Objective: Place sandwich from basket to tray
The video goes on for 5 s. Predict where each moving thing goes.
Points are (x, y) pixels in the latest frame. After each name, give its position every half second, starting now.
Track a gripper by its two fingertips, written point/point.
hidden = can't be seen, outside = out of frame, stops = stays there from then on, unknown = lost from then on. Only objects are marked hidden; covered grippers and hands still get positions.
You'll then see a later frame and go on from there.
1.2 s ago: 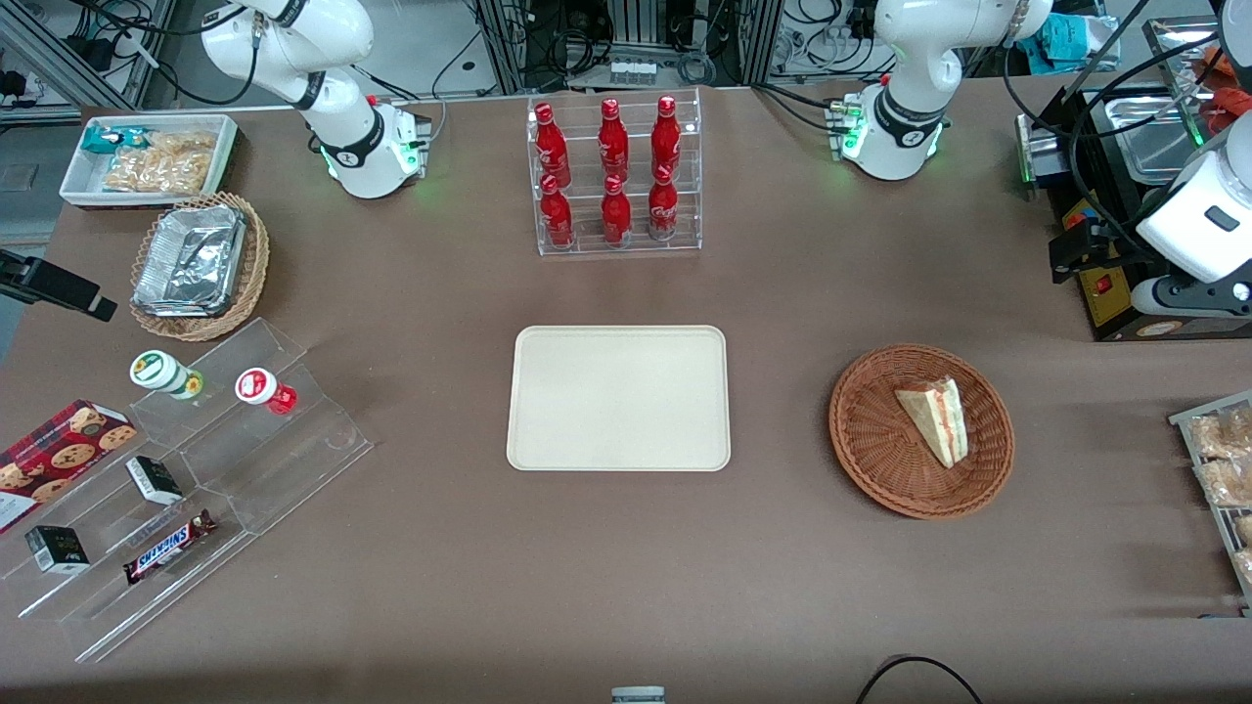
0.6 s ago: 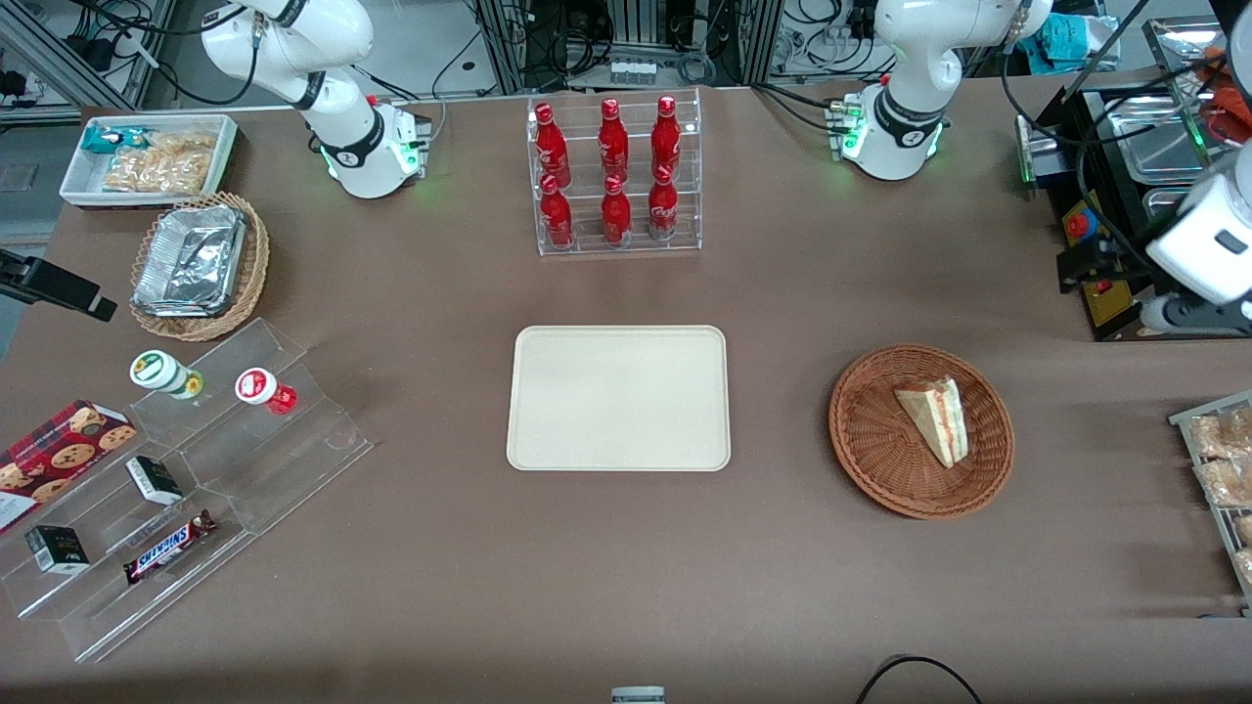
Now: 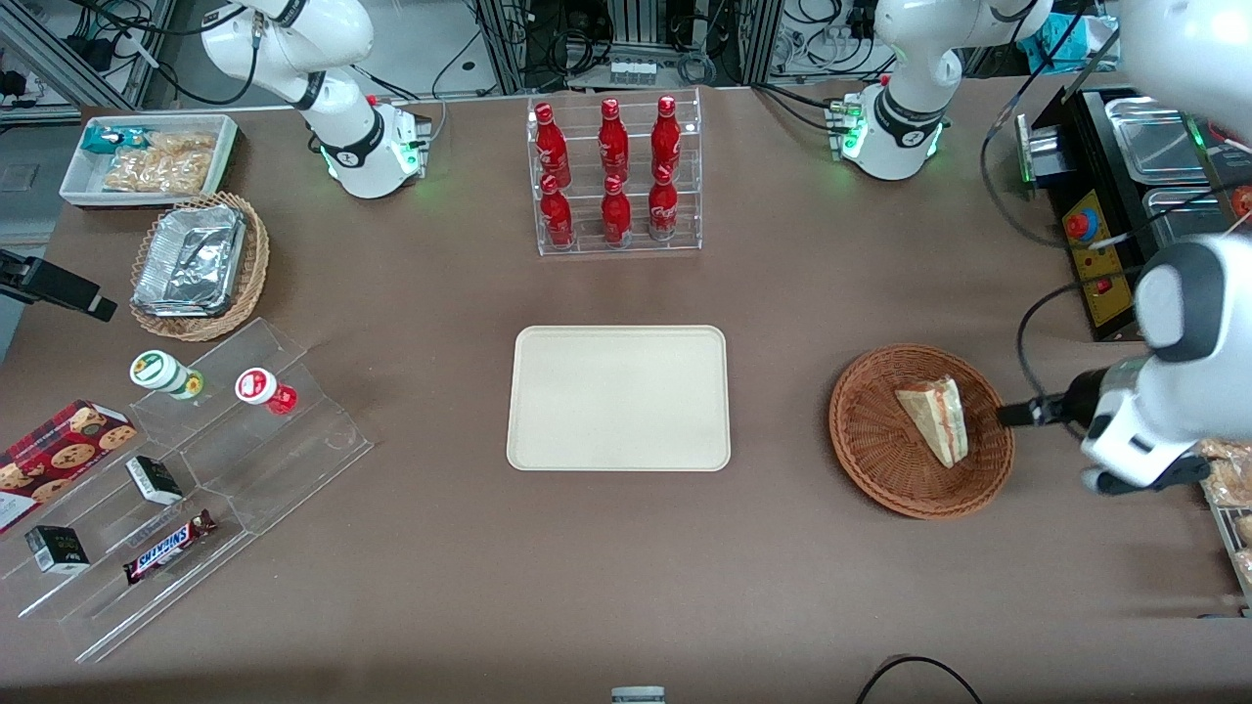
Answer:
wedge sandwich: (935, 418) (935, 418) (935, 418) (936, 420) (939, 428) (942, 436) (812, 403) (695, 389) (646, 390) (630, 383) (622, 375)
gripper: (999, 417)/(1059, 405) (942, 441)/(989, 420) (928, 428)/(974, 408) (920, 421)/(965, 402) (919, 414)/(948, 401) (935, 427)/(951, 421) (813, 417)/(832, 414) (669, 378)/(687, 376) (634, 382)/(644, 380) (617, 366)/(627, 364) (607, 369)/(645, 363)

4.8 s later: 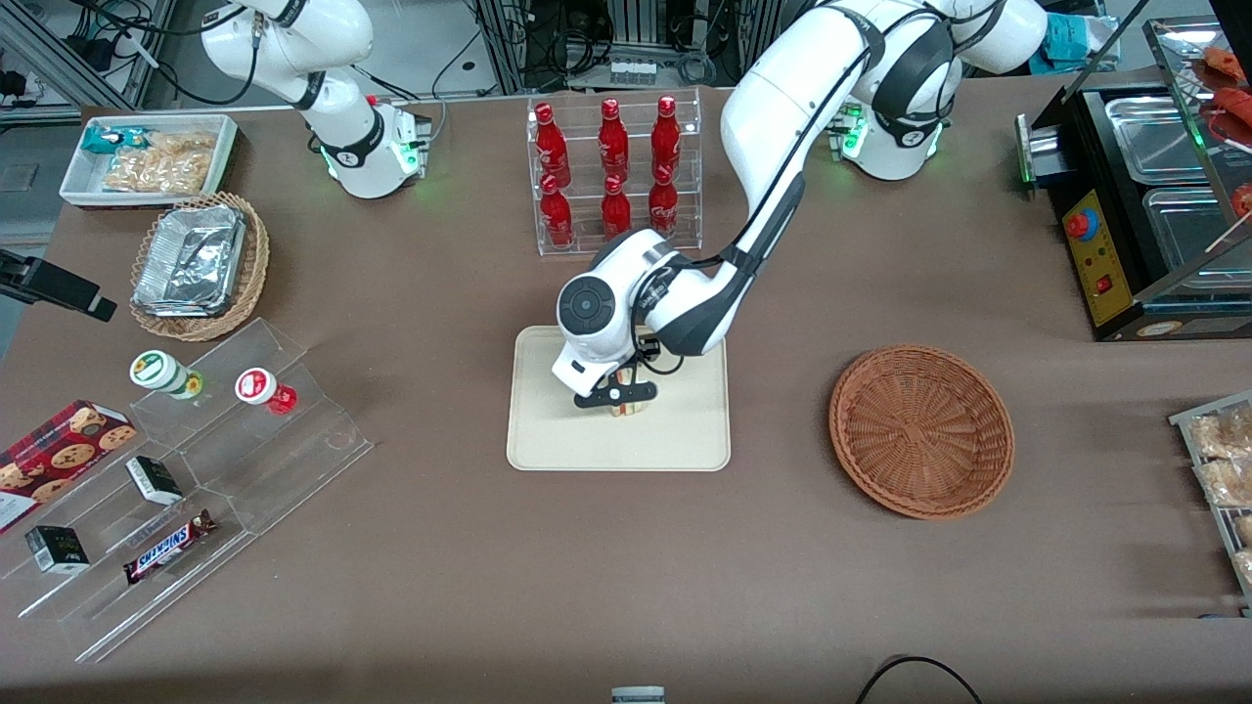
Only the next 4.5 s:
gripper: (609, 366)/(638, 362) (615, 392)/(665, 382) (657, 448)/(713, 429) (845, 458)/(911, 431) (1057, 412)/(1134, 395) (1105, 334)/(1189, 332) (1078, 337)/(1157, 331) (1066, 254)/(1154, 248) stops

